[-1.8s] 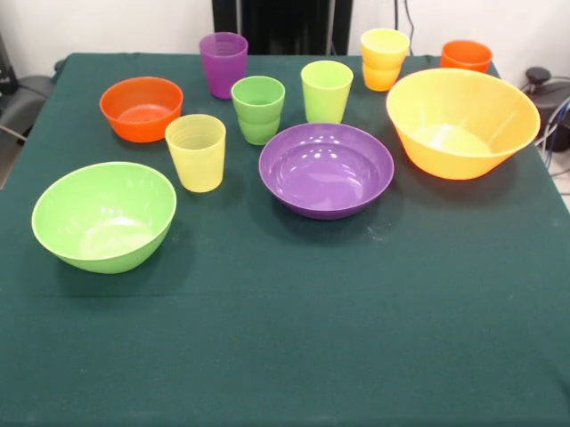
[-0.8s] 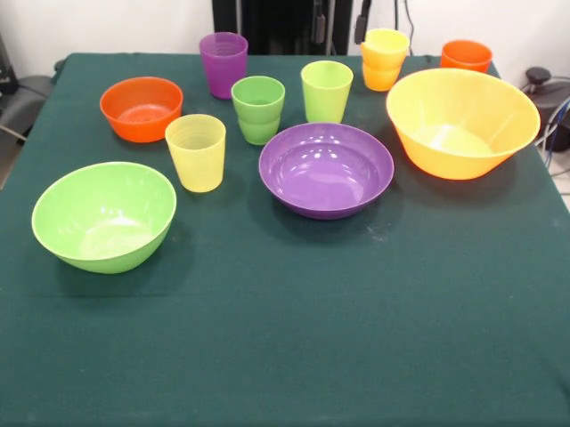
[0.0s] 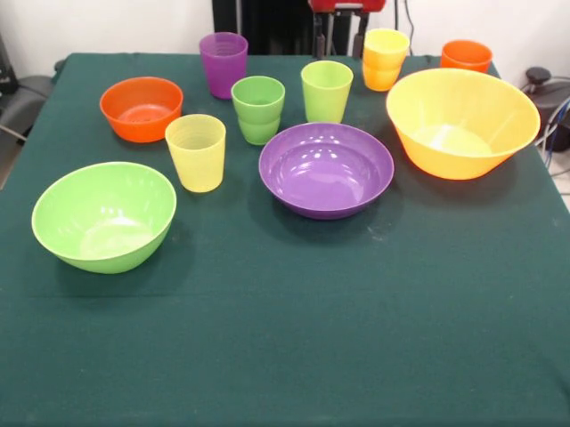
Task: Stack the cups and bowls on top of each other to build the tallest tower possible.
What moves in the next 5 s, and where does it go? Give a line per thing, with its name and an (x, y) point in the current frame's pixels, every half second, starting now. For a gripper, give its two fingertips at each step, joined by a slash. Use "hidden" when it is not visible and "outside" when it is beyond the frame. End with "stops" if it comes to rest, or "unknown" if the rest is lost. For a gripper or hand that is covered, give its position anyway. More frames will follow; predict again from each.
gripper: (356, 57)/(327, 57) (357, 61)/(329, 62) (356, 67)/(328, 67) (355, 71)/(327, 72) (356, 71)/(329, 72) (361, 69)/(334, 70) (361, 69)/(334, 70) (346, 54)/(319, 54) (342, 44)/(313, 44) (352, 45)/(323, 45) (371, 54)/(344, 53)

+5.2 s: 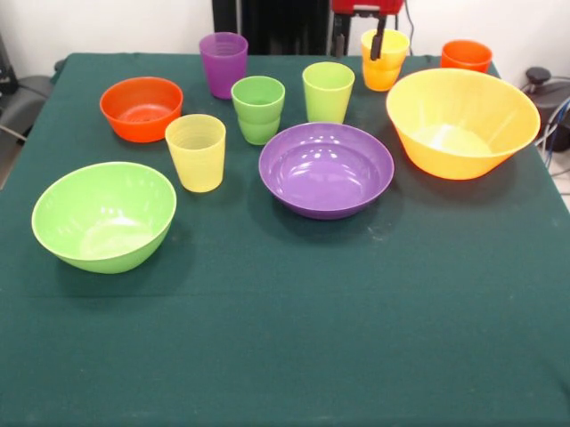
gripper: (374, 58)/(346, 57) (363, 60)/(336, 59) (354, 60)/(328, 58) (353, 63)/(327, 61) (354, 64)/(328, 62) (354, 66)/(328, 64) (354, 66)/(328, 64) (355, 64)/(329, 62) (360, 56)/(332, 54) (362, 52)/(334, 49) (364, 51)/(335, 49)

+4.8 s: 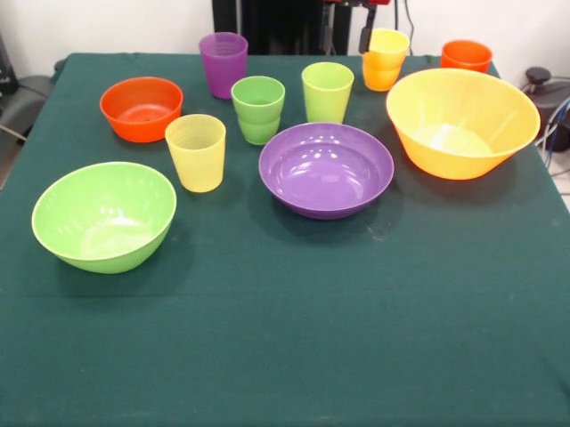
light green cup: (327, 93) (327, 93) (327, 93) (327, 93) (327, 93) (327, 93) (327, 93) (322, 90) (313, 85) (315, 73) (336, 36)
gripper: (362, 51)/(334, 49) (364, 51)/(335, 49) (364, 53)/(335, 50) (363, 57)/(334, 55) (360, 73)/(331, 70) (357, 81)/(329, 79) (358, 86)/(332, 84) (354, 89)/(334, 87) (337, 87)/(337, 87) (339, 80)/(339, 80) (354, 42)/(354, 42)

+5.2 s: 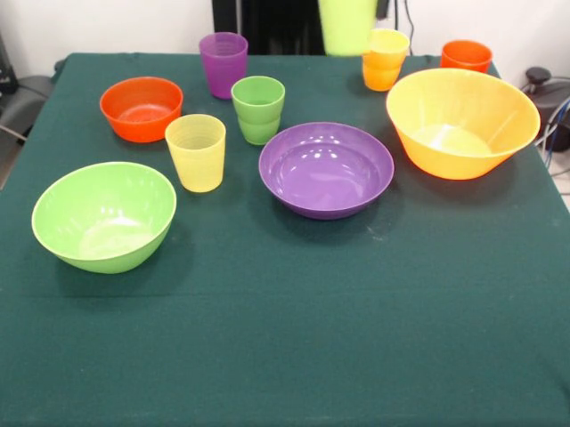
light green cup: (347, 20) (403, 3) (434, 0) (428, 25) (422, 54) (430, 57) (450, 58) (447, 71) (444, 80) (446, 83) (439, 88)
gripper: (379, 17)/(379, 17) outside outside (461, 21)/(461, 21) (453, 56)/(453, 56) (461, 59)/(461, 59) (478, 60)/(478, 60) (476, 74)/(476, 74) (470, 84)/(470, 84) (471, 87)/(471, 87) (464, 92)/(464, 92)

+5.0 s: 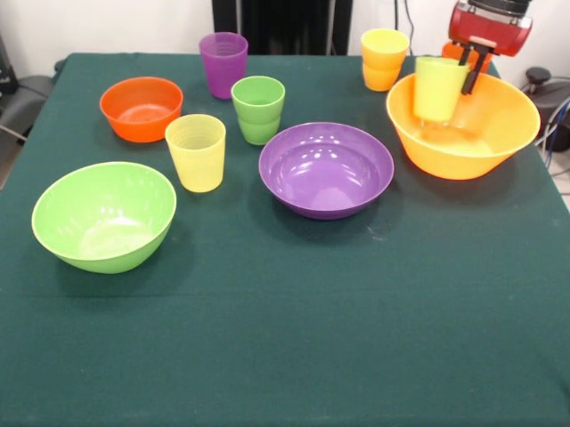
light green cup: (439, 88) (429, 93) (428, 94) (427, 96) (424, 107) (426, 114) (427, 118) stops
gripper: (463, 93)/(463, 93) (455, 99)/(455, 99) (453, 100)/(453, 100) (452, 101)/(452, 101) (449, 112)/(449, 112) (450, 120)/(450, 120) (465, 125)/(437, 117) (465, 125)/(437, 117) (468, 124)/(440, 115) (491, 110)/(460, 102) (507, 99)/(474, 92)

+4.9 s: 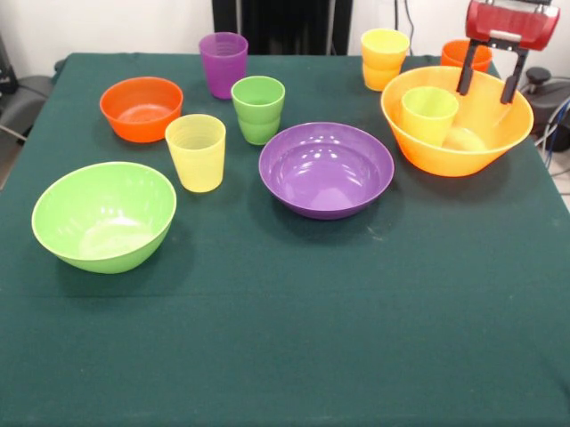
gripper: (505, 101)/(472, 94) (517, 79)/(483, 73) (522, 35)/(488, 29) outside outside (497, 15)/(465, 9) (487, 31)/(457, 25) (488, 33)/(459, 27) (491, 38)/(463, 31) (484, 47)/(458, 40) (476, 50)/(452, 42)

